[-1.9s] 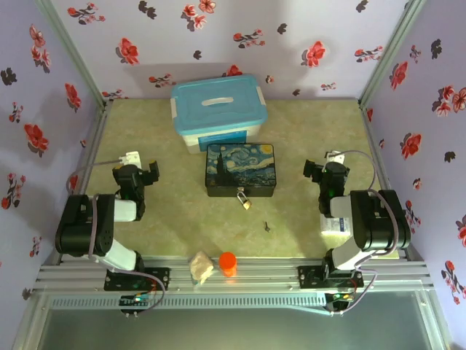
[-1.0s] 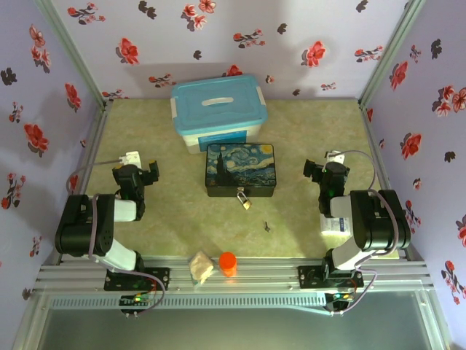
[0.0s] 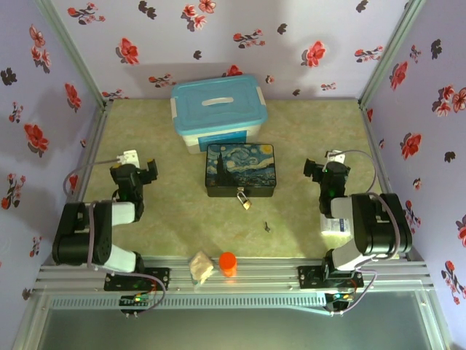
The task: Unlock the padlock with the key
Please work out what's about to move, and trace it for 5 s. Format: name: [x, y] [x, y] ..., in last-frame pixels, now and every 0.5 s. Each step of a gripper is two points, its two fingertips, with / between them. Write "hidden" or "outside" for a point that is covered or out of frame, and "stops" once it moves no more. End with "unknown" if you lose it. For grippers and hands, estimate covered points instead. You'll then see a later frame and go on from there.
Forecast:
small metal key: [267, 227] [267, 227] [267, 227] hidden hidden hidden hidden hidden [238, 191] [233, 192] [233, 193]
robot's left gripper: [122, 165]/[148, 160] [122, 158]/[143, 146] [174, 164]/[193, 157] [198, 184]/[219, 181] [202, 186]/[223, 183] [202, 187]/[223, 185] [212, 192]/[230, 191] [230, 193]/[240, 181] [242, 200]/[244, 180] [239, 192]/[237, 177] [237, 191]/[236, 181]
robot's right gripper: [313, 160]/[338, 165] [316, 150]/[340, 160] [278, 186]/[299, 189] [267, 223]/[281, 220] [264, 231]/[273, 229] [270, 229]/[270, 229] [264, 223]/[264, 223] [257, 205]/[257, 205] [236, 191]/[236, 191] stops

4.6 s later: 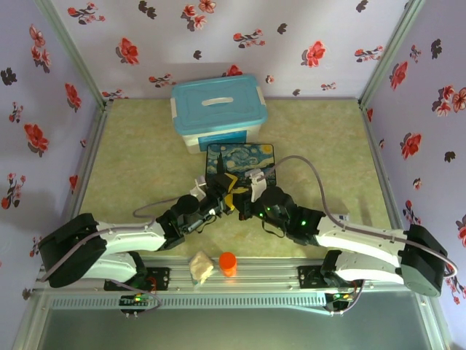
small metal key: [232, 192] [233, 193] [234, 194] [230, 190] [221, 180] [225, 176] [225, 171] [225, 169] [225, 169] [225, 170] [230, 175]
robot's left gripper: [239, 192]/[237, 178] [236, 191]/[236, 182] [233, 188]/[233, 184] [232, 186]/[232, 186] [218, 166]/[218, 166] [225, 165]/[225, 165] [224, 159]/[224, 159] [225, 160]/[225, 160] [225, 161]/[225, 161] [211, 157]/[220, 163] [213, 162]/[225, 165]
robot's right gripper: [233, 193]/[233, 193] [235, 194]/[235, 194] [237, 196]/[237, 196] [237, 197]/[237, 197] [242, 182]/[253, 175] [235, 182]/[237, 173] [227, 178]/[227, 173] [225, 174]/[225, 170] [223, 172]/[223, 171] [224, 174]/[224, 174] [230, 177]/[230, 177]

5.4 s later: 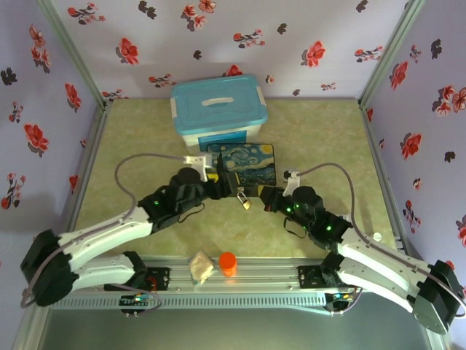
small metal key: [258, 186] [275, 201] [276, 203] [272, 208] [266, 209] [260, 207] [257, 205] [258, 203] stops
brass padlock: [245, 201] hidden hidden hidden [245, 198] [247, 196] [248, 194] stops
robot's left gripper: [219, 176]/[237, 175] [229, 200]/[248, 199] [235, 204]/[249, 203] [244, 201]/[250, 201] [248, 202]/[251, 202] [248, 200]/[250, 199] [249, 195]/[251, 195] stops
robot's right gripper: [261, 187]/[261, 187] [276, 201]/[276, 201] [278, 202]/[278, 202] [275, 207]/[275, 207] [270, 211]/[270, 211] [262, 208]/[262, 208] [258, 205]/[258, 205] [261, 204]/[261, 204] [260, 203]/[260, 203] stops

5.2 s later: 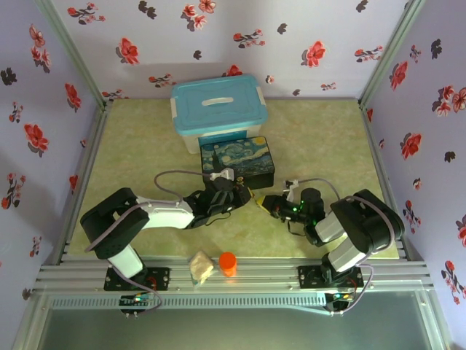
small metal key: [256, 201] [253, 200] [254, 195] [252, 195] [251, 195] [250, 194] [246, 191] [248, 198] [250, 201] stops
brass padlock: [246, 191] [245, 191] [244, 188] [242, 187] [240, 187] [240, 187] [237, 186] [240, 190] [242, 192] stops
Starry Night tin box: [237, 164] [236, 163] [234, 160] [231, 159] [229, 159] [229, 158] [229, 157] [231, 162] [234, 162] stops
robot's right gripper: [258, 201]/[258, 201] [255, 202]/[255, 202] [257, 198]/[257, 198] [255, 196]/[255, 196] [253, 195]/[253, 195] [253, 194]/[253, 194] [249, 192]/[249, 192] [250, 198]/[250, 198] [251, 200]/[251, 200] stops

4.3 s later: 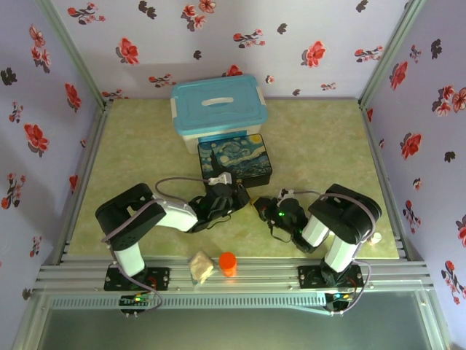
robot's right gripper: [252, 202]/[252, 202] [250, 203]/[250, 203] [251, 206]/[252, 207] [259, 209]/[266, 209] [249, 213]/[256, 210] [249, 206]/[255, 203] [250, 204]/[250, 204] [251, 205]/[251, 205] [249, 206]/[249, 206] stops

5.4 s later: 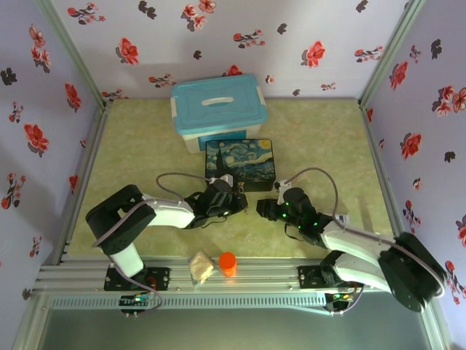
robot's left gripper: [245, 202]/[246, 201] [241, 202]/[243, 202] [233, 208]/[238, 208] [231, 212]/[235, 213] [233, 211]/[238, 212] [233, 209]/[241, 211] [233, 205]/[241, 207] [232, 206]/[241, 208] [238, 205]/[247, 207] [244, 202]/[251, 204] [245, 205]/[245, 205]
robot's right gripper: [258, 202]/[266, 202] [275, 200]/[283, 200] [277, 201]/[285, 201] stops

